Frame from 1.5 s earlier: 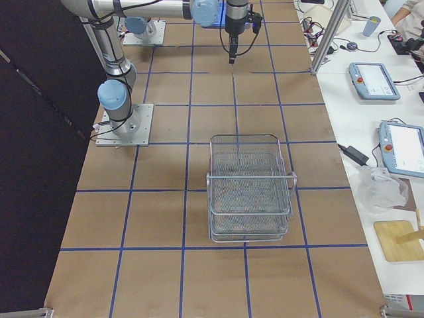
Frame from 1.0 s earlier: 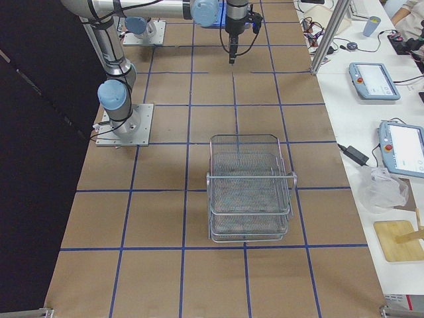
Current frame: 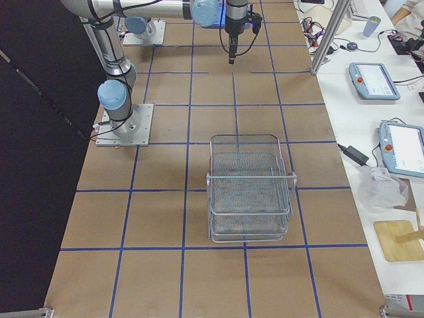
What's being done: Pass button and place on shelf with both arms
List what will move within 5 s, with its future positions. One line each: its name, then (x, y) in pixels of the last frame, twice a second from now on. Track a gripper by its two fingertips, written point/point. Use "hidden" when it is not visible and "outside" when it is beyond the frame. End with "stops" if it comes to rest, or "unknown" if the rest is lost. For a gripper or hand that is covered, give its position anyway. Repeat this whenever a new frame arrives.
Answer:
robot's left gripper: outside outside outside outside outside outside outside (224, 7)/(236, 6) (226, 12)/(238, 10) (226, 14)/(238, 12) (226, 16)/(238, 14)

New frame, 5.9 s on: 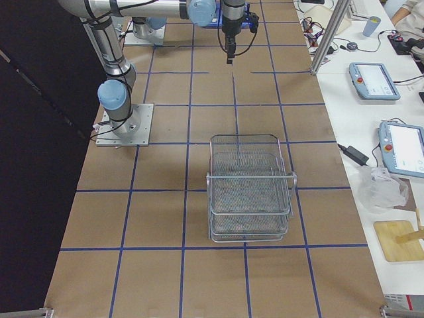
robot's left gripper: (227, 18)/(236, 17) (228, 18)/(233, 18) (231, 12)/(236, 12) (236, 14)/(242, 14) (235, 19)/(242, 19) (229, 32)/(237, 32) (223, 38)/(231, 38) (220, 40)/(228, 40) stops
robot's right gripper: (228, 51)/(229, 64) (227, 49)/(228, 62) (226, 47)/(227, 60) (224, 42)/(228, 55) (221, 40)/(230, 52) (214, 39)/(228, 48) (212, 50)/(230, 56) (213, 52)/(232, 55) (212, 46)/(231, 47) (204, 49)/(223, 50) (206, 46)/(225, 47)

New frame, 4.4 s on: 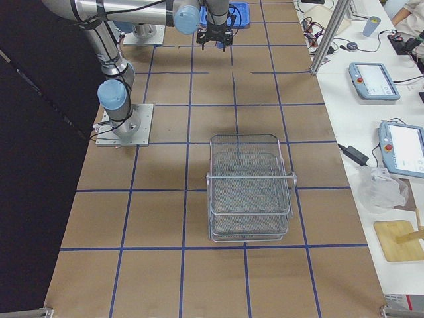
red-capped button with blue base: (219, 43) (220, 42) (220, 41) (220, 40) (220, 38) (221, 37) (223, 39) (227, 62) (234, 96) (236, 120) (237, 140)
robot's left gripper: (218, 40)/(226, 40) (218, 39)/(226, 39) (218, 38)/(227, 38) (218, 38)/(227, 38) (218, 38)/(227, 37) (218, 36)/(227, 36) (215, 31)/(233, 30) (228, 26)/(244, 23) (224, 7)/(237, 10) outside outside
robot's right gripper: (204, 49)/(223, 50) (206, 46)/(225, 47) (207, 44)/(226, 46) (208, 42)/(227, 43) (214, 41)/(224, 42) (216, 40)/(225, 40) (216, 41)/(225, 41) (224, 55)/(233, 55) (230, 98)/(240, 99) (232, 145)/(243, 145) (230, 157)/(241, 158)

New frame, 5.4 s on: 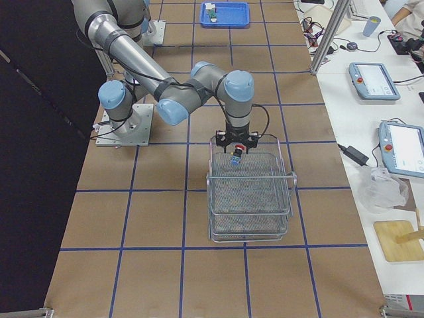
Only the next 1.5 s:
robot's right gripper: (227, 153)/(245, 154) (226, 111)/(248, 114) (222, 59)/(240, 66) (225, 44)/(232, 56)

